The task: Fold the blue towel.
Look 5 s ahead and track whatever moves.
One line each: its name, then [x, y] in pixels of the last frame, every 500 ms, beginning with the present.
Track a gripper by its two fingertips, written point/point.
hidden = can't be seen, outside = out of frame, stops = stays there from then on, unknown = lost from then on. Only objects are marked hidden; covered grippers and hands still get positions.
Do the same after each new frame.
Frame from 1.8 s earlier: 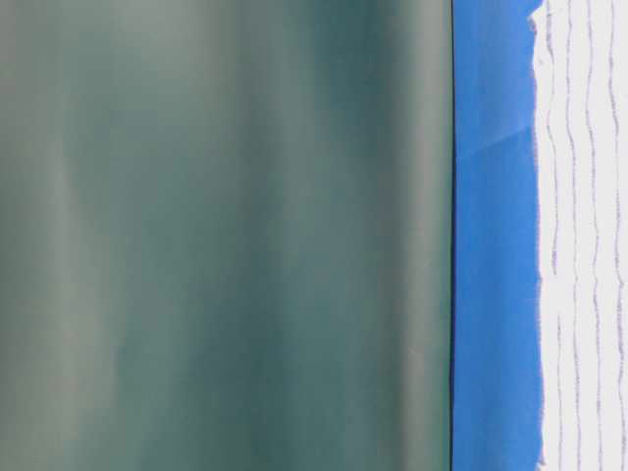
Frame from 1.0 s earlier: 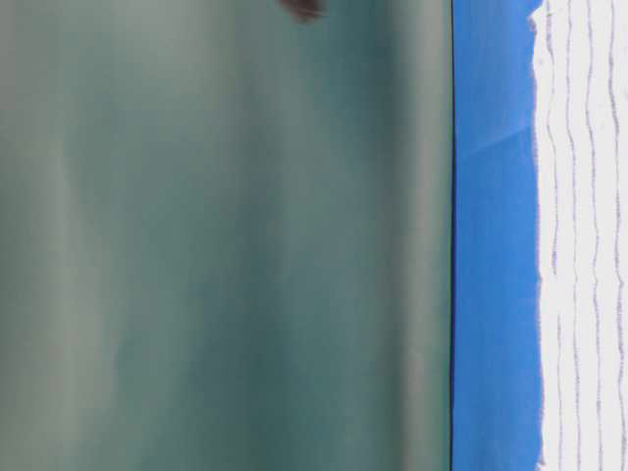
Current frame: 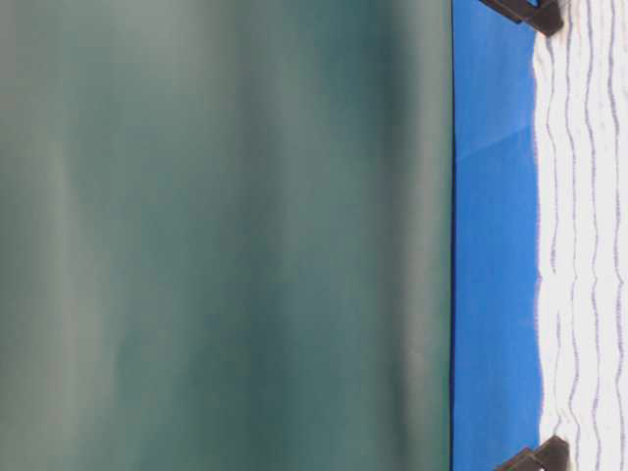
white towel with blue stripes: [593, 240] [581, 238] [569, 235] [564, 233] [570, 231] [590, 221] [610, 231] [621, 240] stops
robot's left gripper: [526, 458]/[559, 447] [539, 455]/[543, 453] [523, 452]/[527, 451] [495, 456]/[499, 456] outside outside outside outside outside outside outside
robot's right gripper: [542, 35]/[521, 14] [545, 36]/[542, 33] [504, 36]/[502, 34] [479, 32]/[477, 30] [484, 6]/[484, 5] outside outside outside outside outside outside

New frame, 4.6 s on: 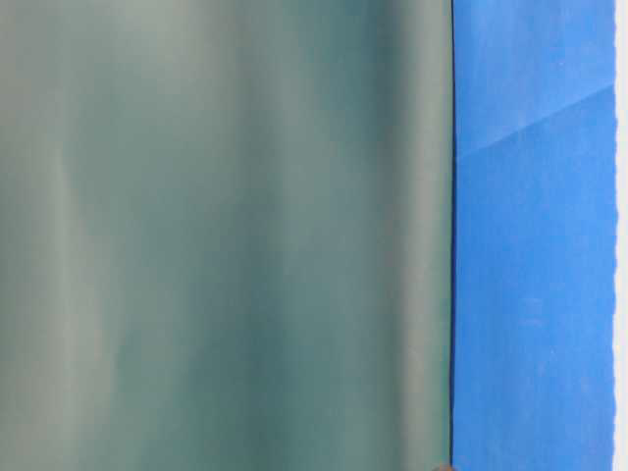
white towel with blue stripes: [622, 240] [622, 240] [623, 240] [618, 240] [589, 235] [561, 230] [511, 174] [497, 81] [530, 63] [551, 151] [565, 227]
robot's left gripper: outside outside outside outside outside [472, 458]/[472, 461] [419, 224]/[416, 223] outside outside [546, 93]/[544, 87] [609, 263]/[608, 260]
robot's right gripper: outside outside outside outside outside [403, 51]/[403, 51] [333, 132]/[333, 131] [303, 164]/[303, 163] [333, 173]/[332, 172] [393, 236]/[393, 235] [424, 280]/[423, 279]

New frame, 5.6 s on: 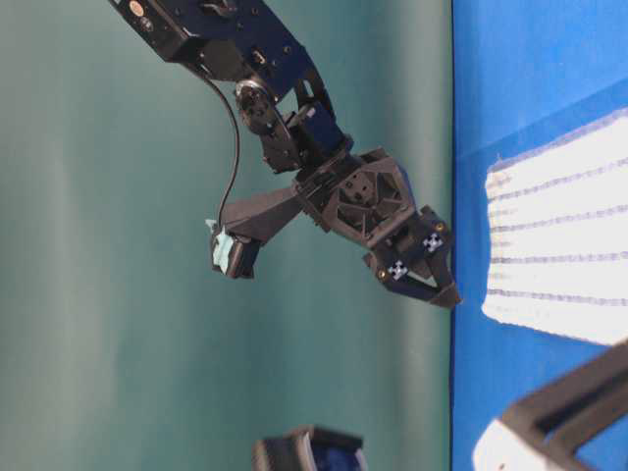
white towel with blue stripes: [583, 234] [583, 234] [583, 234] [583, 234] [583, 234] [582, 234] [580, 234] [572, 233] [553, 228] [536, 222] [528, 219]
robot's left gripper: outside [480, 451]/[431, 461] [370, 375]/[380, 353] [390, 318]/[410, 280] [452, 306]/[479, 265] [472, 302]/[486, 282] [477, 280]/[479, 278] [466, 272]/[468, 269] [407, 265]/[409, 262] [396, 270]/[398, 267] [380, 262]/[382, 261]
robot's right gripper: [445, 316]/[423, 266] [359, 252]/[347, 211] [360, 202]/[346, 165] [432, 196]/[406, 156] [488, 206]/[455, 165] [502, 202]/[486, 184] [499, 195]/[497, 194] [484, 197]/[483, 196] [432, 194]/[431, 192] [414, 177]/[413, 176] [399, 169]/[399, 168]

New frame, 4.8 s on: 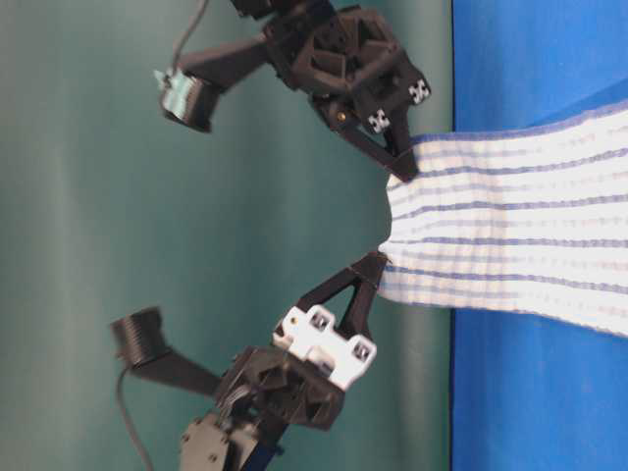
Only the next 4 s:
white towel with blue stripes: [525, 221] [531, 216] [542, 212] [559, 213] [583, 222] [597, 228] stops
robot's left gripper: [373, 260]/[374, 258] [409, 268]/[411, 268] [473, 303]/[476, 305] [491, 315]/[495, 317] [518, 331]/[524, 334] [486, 342]/[533, 368] [330, 427]/outside outside outside
robot's right gripper: [404, 175]/[404, 174] [416, 142]/[415, 141] [470, 122]/[469, 121] [501, 122]/[500, 121] [561, 133]/[523, 103] [484, 132]/[454, 104] [291, 40]/[292, 48] outside outside

